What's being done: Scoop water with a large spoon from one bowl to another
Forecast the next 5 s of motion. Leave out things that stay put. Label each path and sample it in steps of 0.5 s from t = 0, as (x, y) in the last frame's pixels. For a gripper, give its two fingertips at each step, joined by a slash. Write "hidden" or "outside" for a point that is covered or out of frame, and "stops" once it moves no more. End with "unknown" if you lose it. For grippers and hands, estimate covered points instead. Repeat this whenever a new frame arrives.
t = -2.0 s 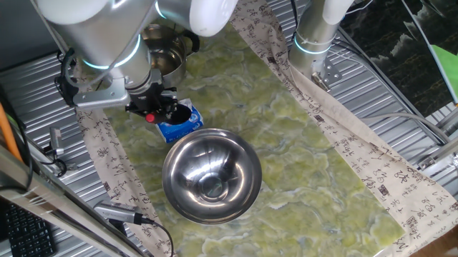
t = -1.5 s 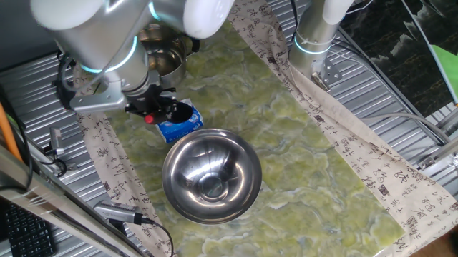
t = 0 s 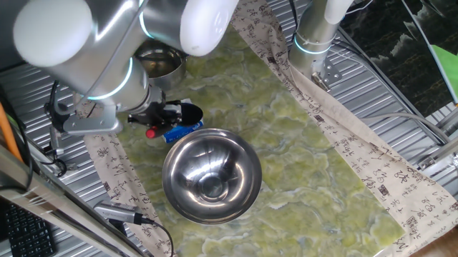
black ladle with red-tipped handle: (177, 120) (182, 126) (185, 132) (188, 136) (189, 138) (190, 139) (189, 141) (188, 140) (189, 142) stops
gripper: (173, 123)/(166, 124) (177, 129)/(170, 129) (182, 136)/(175, 136) (185, 141)/(178, 139) (186, 143)/(179, 141) (186, 143)/(180, 141) (186, 144)/(179, 141) (185, 144)/(179, 140) (186, 146)/(180, 141) (187, 149)/(182, 144) (188, 149)/(182, 144)

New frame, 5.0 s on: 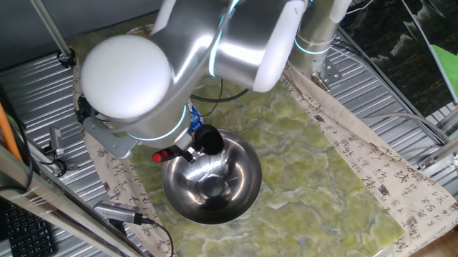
black ladle with red-tipped handle: (190, 144) (192, 146) (192, 146) (192, 147) (192, 146) (192, 146) (192, 146) (193, 148) (195, 153) (196, 158) (196, 160)
gripper: (188, 150)/(182, 145) (190, 152)/(184, 147) (190, 153)/(184, 148) (190, 153)/(184, 148) (190, 152)/(184, 148) (191, 152)/(184, 148) (190, 152)/(184, 148) (190, 153)/(185, 147) (192, 157)/(186, 151) (193, 157)/(187, 152) (194, 161)/(188, 155)

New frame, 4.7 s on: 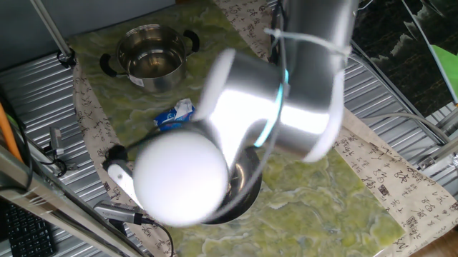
black ladle with red-tipped handle: (196, 160) (195, 160) (195, 160) (196, 159) (196, 158) (196, 157) (196, 159) (195, 163) (199, 163) (201, 158) (200, 149)
gripper: (193, 157)/(187, 151) (195, 162)/(189, 157) (196, 164)/(190, 159) (197, 166)/(191, 161) (197, 167)/(191, 162) (197, 168)/(191, 163) (197, 169)/(191, 164) (197, 170)/(191, 166) (200, 167)/(193, 162) (199, 160)/(192, 156) (198, 152)/(191, 149)

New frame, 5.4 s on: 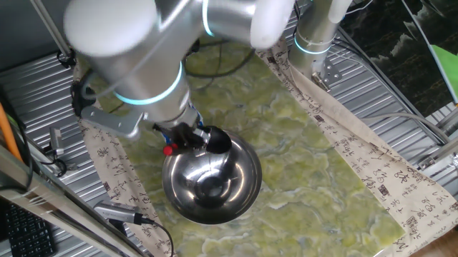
black ladle with red-tipped handle: (200, 142) (198, 130) (197, 118) (195, 108) (196, 106) (195, 106) (194, 110) (193, 110) (189, 105) (176, 89) (168, 68)
gripper: (197, 145)/(190, 142) (195, 132)/(188, 131) (195, 119)/(187, 119) (194, 107)/(186, 108) (194, 106)/(187, 107) (195, 105)/(187, 106) (195, 106)/(187, 107) (195, 105)/(188, 107) (191, 102)/(184, 104) (179, 84)/(172, 87) (167, 58)/(161, 62)

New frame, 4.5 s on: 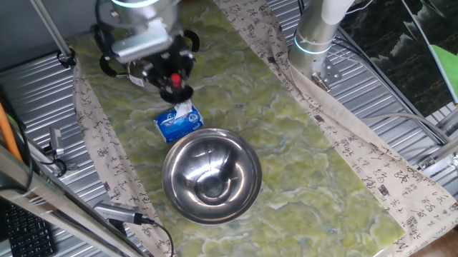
black ladle with red-tipped handle: (176, 89) (168, 68) (160, 48) (160, 43) (163, 42) (166, 40) (168, 36) (170, 34) stops
gripper: (178, 82)/(171, 85) (167, 56)/(160, 60) (163, 38)/(157, 42) (165, 36)/(159, 40) (169, 36)/(163, 40) (172, 34)/(167, 37) (175, 28)/(169, 31) stops

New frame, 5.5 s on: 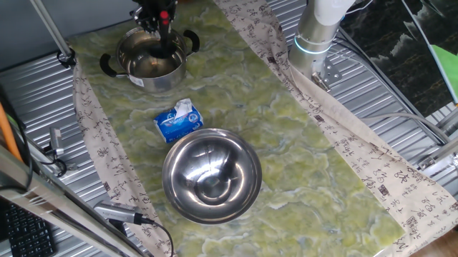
black ladle with red-tipped handle: (164, 38) (160, 43) (159, 49) (158, 53) (158, 55) (158, 57) (158, 58) (158, 59) (161, 59) (164, 60) (165, 61)
gripper: (167, 32)/(161, 35) (163, 38)/(158, 42) (162, 44)/(157, 47) (161, 48)/(156, 51) (162, 51)/(156, 53) (163, 53)/(157, 56) (163, 54)/(158, 56) (163, 55)/(158, 57) (164, 55)/(158, 57) (167, 55)/(162, 57) (170, 55)/(164, 57)

